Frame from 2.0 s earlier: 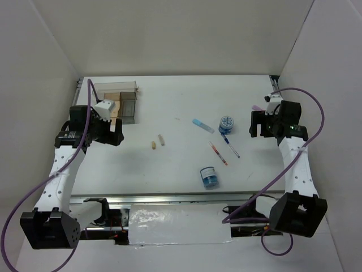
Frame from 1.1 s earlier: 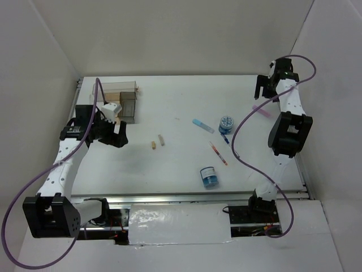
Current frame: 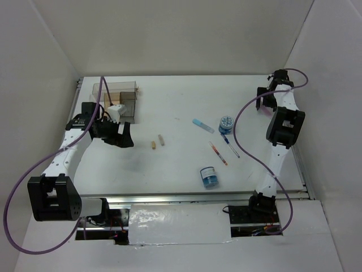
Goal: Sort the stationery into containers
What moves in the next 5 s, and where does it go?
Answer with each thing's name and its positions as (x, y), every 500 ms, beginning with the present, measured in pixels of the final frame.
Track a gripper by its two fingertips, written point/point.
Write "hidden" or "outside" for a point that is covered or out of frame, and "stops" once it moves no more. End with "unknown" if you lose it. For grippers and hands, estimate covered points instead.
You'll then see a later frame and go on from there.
pink highlighter: (262, 110) (263, 112) (260, 114) (256, 111) (230, 98) (196, 118) (180, 136) (174, 146) (171, 153) stops
robot's left gripper: (120, 140)/(133, 144) (120, 140)/(133, 144) (117, 130)/(131, 136) (118, 128)/(132, 134) (117, 116)/(130, 130) (145, 125)/(146, 143) (169, 147)/(165, 159) (169, 143)/(166, 155) (168, 145)/(166, 155) (169, 150)/(167, 159) (170, 153)/(169, 156)
robot's right gripper: (258, 110)/(273, 111) (259, 114)/(264, 114) (256, 118)/(260, 118) (254, 117)/(258, 117) (234, 98)/(239, 96) (195, 128)/(197, 127) (183, 141)/(185, 140) (177, 152)/(179, 150) (174, 157)/(176, 155) stops

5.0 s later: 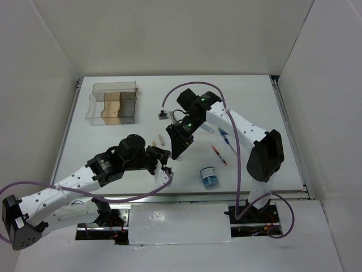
pink highlighter: (170, 155) (149, 140) hidden hidden hidden hidden hidden (124, 92) stops
robot's left gripper: (170, 153)/(169, 156) (149, 137)/(149, 140) (114, 89)/(115, 91) (113, 76)/(114, 78) (116, 81)/(116, 83) (119, 86)/(119, 90) (118, 83)/(120, 90) (93, 49)/(102, 59) (103, 102)/(116, 114) (106, 108)/(119, 120) (106, 107)/(119, 119)
robot's right gripper: (173, 159)/(174, 157) (190, 127)/(195, 125) (203, 122)/(208, 123) (203, 126)/(208, 126) (203, 126)/(208, 126) (203, 127)/(208, 127) (202, 127)/(207, 127) (215, 139)/(222, 138) (201, 115)/(208, 111) (202, 126)/(209, 120) (203, 130)/(207, 126)

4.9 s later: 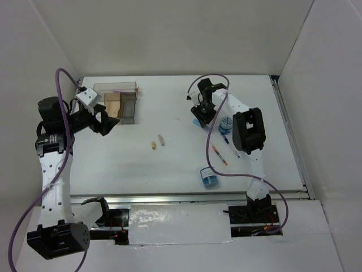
light blue highlighter: (203, 126) (201, 129) (180, 142) (167, 150) (163, 152) (161, 154) (161, 154) (137, 130) hidden hidden hidden
robot's left gripper: (106, 107)/(119, 119) (109, 109)/(121, 121) (137, 130)/(139, 142) (156, 148)/(154, 156) (162, 146)/(159, 155) (164, 150)/(162, 157) (164, 153)/(162, 157) (139, 137)/(139, 140) (116, 94)/(116, 97) (117, 85)/(118, 88) (116, 78)/(118, 91)
robot's right gripper: (202, 128)/(207, 124) (204, 131)/(207, 129) (180, 145)/(182, 143) (169, 155)/(171, 154) (167, 156)/(168, 155) (165, 157)/(166, 157) (165, 158)/(166, 157) (183, 135)/(186, 136) (199, 133)/(202, 135) (198, 135)/(201, 137) (197, 137)/(200, 139)

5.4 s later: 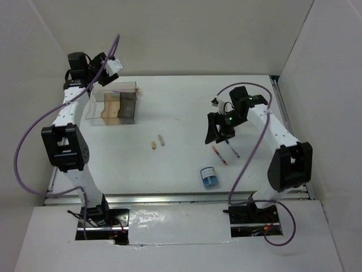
blue jar with patterned lid: (209, 177) (209, 177) (209, 177) (209, 177) (205, 174) (195, 167) (195, 168) (195, 168) (195, 168) (194, 168) (191, 172)
robot's left gripper: (106, 62)/(114, 74) (104, 97)/(121, 109) (107, 113)/(125, 125) (110, 116)/(128, 128) (117, 122)/(132, 137) (158, 141)/(152, 159) (191, 171)/(177, 182) (196, 166)/(183, 178) (200, 168)/(186, 180) (200, 167)/(191, 176) (201, 169)/(190, 179)
robot's right gripper: (205, 143)/(215, 142) (206, 165)/(222, 161) (200, 169)/(216, 165) (199, 175)/(214, 172) (196, 174)/(209, 171) (186, 165)/(197, 167) (184, 165)/(195, 169) (184, 165)/(195, 169) (183, 165)/(194, 169) (183, 165)/(194, 169) (182, 162)/(195, 169)

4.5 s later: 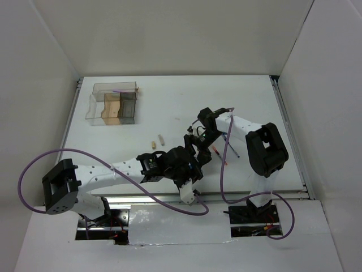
blue jar with patterned lid: (195, 168) (191, 172) (167, 152) (108, 95) (91, 94) (91, 95) (94, 92) (95, 92) (96, 95) (97, 98) (97, 100)
robot's left gripper: (200, 167)/(190, 176) (201, 168)/(190, 179) (188, 151)/(185, 169) (98, 92)/(111, 94) (80, 91)/(93, 92) (83, 88)/(95, 89) (87, 89)/(99, 90) (87, 91)/(99, 91) (89, 92)/(100, 92) (91, 93)/(102, 93) (87, 89)/(102, 89)
robot's right gripper: (183, 165)/(194, 169) (182, 163)/(195, 170) (221, 104)/(231, 113) (236, 91)/(252, 92) (231, 98)/(245, 100) (227, 100)/(240, 103) (226, 102)/(238, 106) (224, 103)/(236, 106) (223, 104)/(236, 107) stops

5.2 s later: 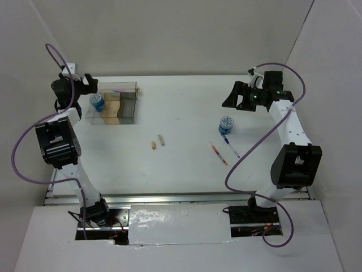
blue jar with patterned lid: (226, 125) (226, 125) (226, 125) (225, 124) (194, 121) (156, 158) (158, 164) stops
robot's left gripper: (80, 78)/(96, 79) (70, 63)/(90, 68) (87, 95)/(105, 100) (87, 96)/(105, 100) (79, 98)/(97, 99) (69, 107)/(86, 104) (70, 111)/(87, 109) (73, 110)/(89, 109) (127, 122)/(139, 135) (151, 147)/(159, 161) (155, 152)/(163, 167)
robot's right gripper: (223, 105)/(237, 107) (225, 110)/(242, 109) (220, 124)/(236, 120) (220, 125)/(232, 122) (190, 120)/(200, 113) (153, 162)/(156, 148) (155, 170)/(157, 157) (153, 160)/(160, 144) (203, 96)/(216, 92) (221, 112)/(234, 110) (223, 112)/(236, 110)

